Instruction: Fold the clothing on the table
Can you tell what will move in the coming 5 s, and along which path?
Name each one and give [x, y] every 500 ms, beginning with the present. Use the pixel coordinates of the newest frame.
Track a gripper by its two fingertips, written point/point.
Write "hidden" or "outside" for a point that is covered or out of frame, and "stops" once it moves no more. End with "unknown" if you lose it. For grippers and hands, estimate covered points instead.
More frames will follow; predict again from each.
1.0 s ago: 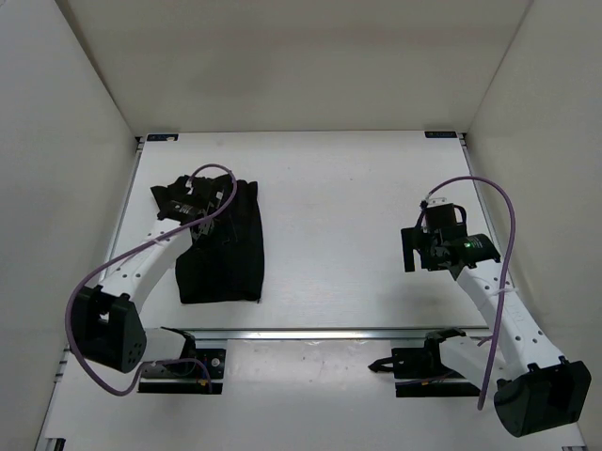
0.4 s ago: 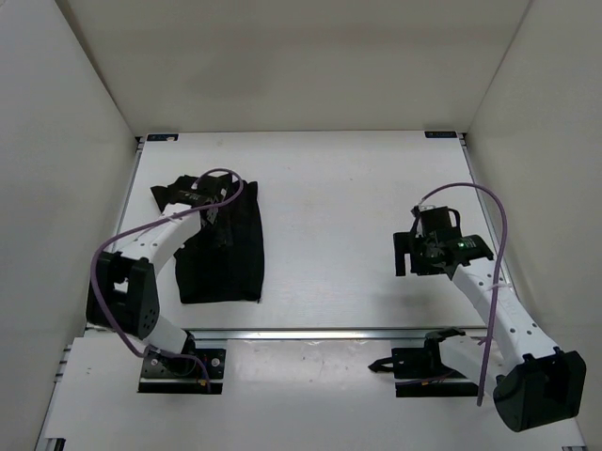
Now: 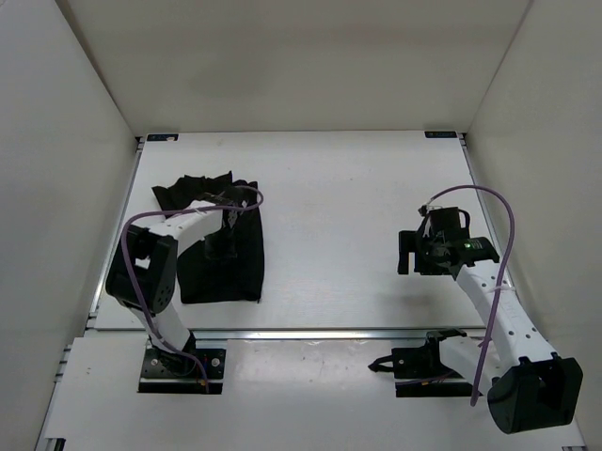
black pleated skirt: [218, 240] [245, 227] [259, 234] [273, 240] [271, 231] [278, 204] [291, 166] [302, 189] [310, 228] [312, 236] [310, 234]
left gripper: [232, 257]/[213, 258] [271, 207]/[264, 207] [254, 255]/[246, 257] [237, 302]/[229, 306] [236, 284]/[231, 287] [236, 223]/[231, 227] [235, 134]/[231, 139] [243, 196]/[235, 206] [253, 269]/[243, 285] [261, 280]/[250, 296] [264, 281]/[261, 287]
right gripper: [403, 273]/[426, 274] [398, 267]/[422, 269] [375, 252]/[400, 255] [354, 238]/[378, 241] [346, 238]/[356, 240] [352, 202]/[357, 205] [368, 142]/[372, 146] [379, 198]/[384, 201] [384, 241]/[398, 267] [381, 270]/[395, 284] [381, 274]/[386, 278]

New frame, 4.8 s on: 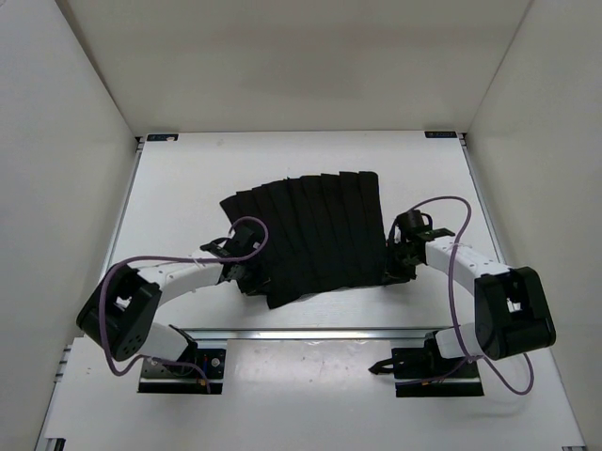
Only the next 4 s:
black pleated skirt: [312, 236] [305, 229] [303, 243] [306, 225] [307, 219] [321, 220] [323, 223] [309, 224] [304, 224]
left gripper: [271, 286]/[267, 292] [250, 270]/[247, 275] [241, 274]/[238, 278] [236, 233]/[233, 248] [243, 234]/[238, 251] [264, 246]/[258, 256] [280, 245]/[277, 252] [279, 246]/[275, 254] [273, 251]/[268, 261]
right gripper: [384, 279]/[388, 283] [376, 264]/[380, 267] [373, 269]/[377, 272] [375, 224]/[394, 235] [378, 209]/[392, 224] [395, 214]/[400, 225] [358, 220]/[362, 224] [298, 225]/[307, 228] [283, 230]/[296, 235]

